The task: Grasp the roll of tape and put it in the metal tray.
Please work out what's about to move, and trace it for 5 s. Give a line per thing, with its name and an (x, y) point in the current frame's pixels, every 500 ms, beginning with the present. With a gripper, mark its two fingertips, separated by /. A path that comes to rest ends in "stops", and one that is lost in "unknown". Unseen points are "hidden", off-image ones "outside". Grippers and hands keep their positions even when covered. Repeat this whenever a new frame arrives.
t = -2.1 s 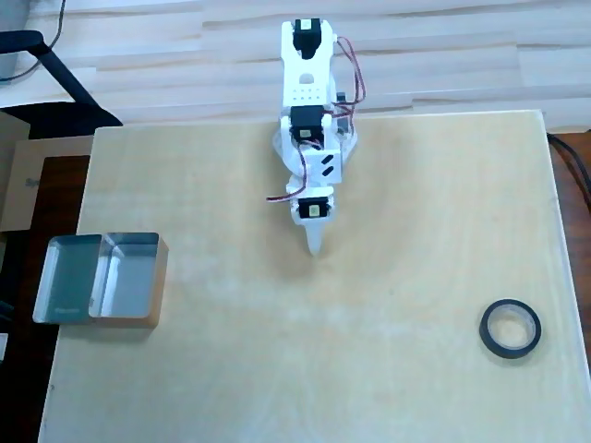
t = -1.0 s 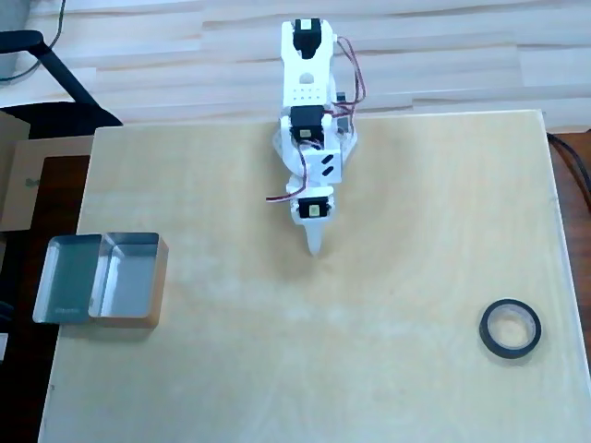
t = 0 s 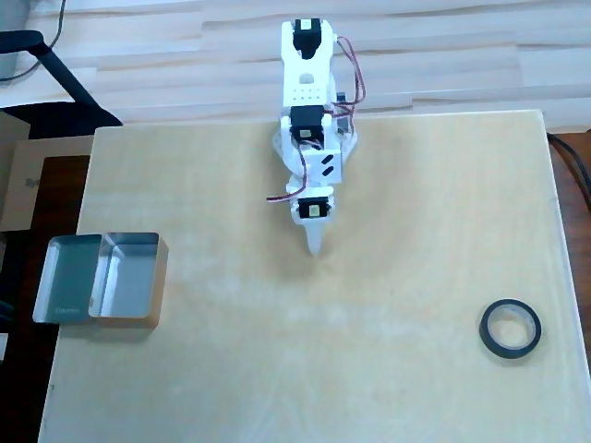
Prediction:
gripper: (316, 253)/(316, 253) (316, 253)/(316, 253) (316, 253)/(316, 253) (316, 253)/(316, 253) (316, 253)/(316, 253) (314, 254)/(314, 254) (318, 216)/(318, 216) (417, 292)/(417, 292) (481, 300)/(481, 300) (497, 292)/(501, 297) (499, 297)/(516, 317)

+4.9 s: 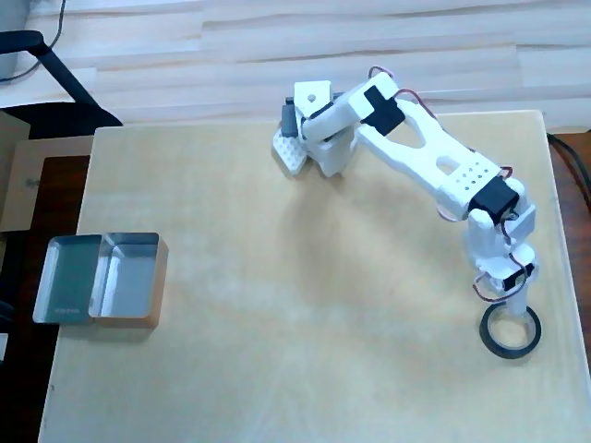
black tape roll: (510, 329) (510, 329) (509, 327) (506, 322) (378, 359) (167, 302) (126, 252) (129, 257) (135, 269) (117, 258) (123, 266)
gripper: (497, 293)/(514, 314) (496, 310)/(511, 331) (496, 309)/(498, 312) (494, 302)/(496, 304) (415, 345)/(416, 347) (175, 303)/(173, 305) (148, 219)/(146, 221) (148, 249)/(146, 251) (153, 256)/(151, 257) (135, 247)/(133, 249) (134, 245)/(124, 251)

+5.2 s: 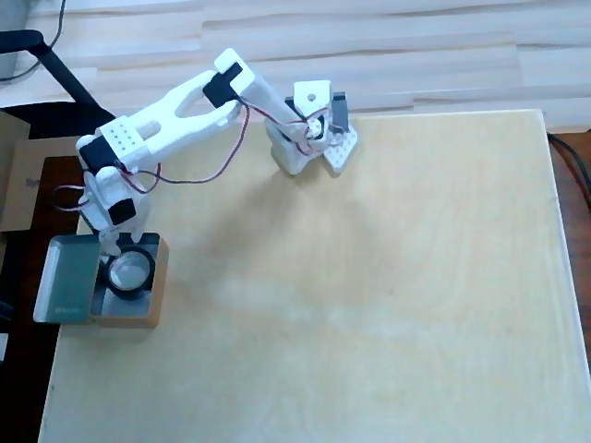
gripper: (133, 246)/(122, 252) (161, 321)/(154, 327) (273, 291)/(273, 291) (322, 180)/(322, 180) (322, 238)/(322, 238) (325, 270)/(325, 270) (325, 271)/(325, 271) (323, 256)/(323, 256) stops

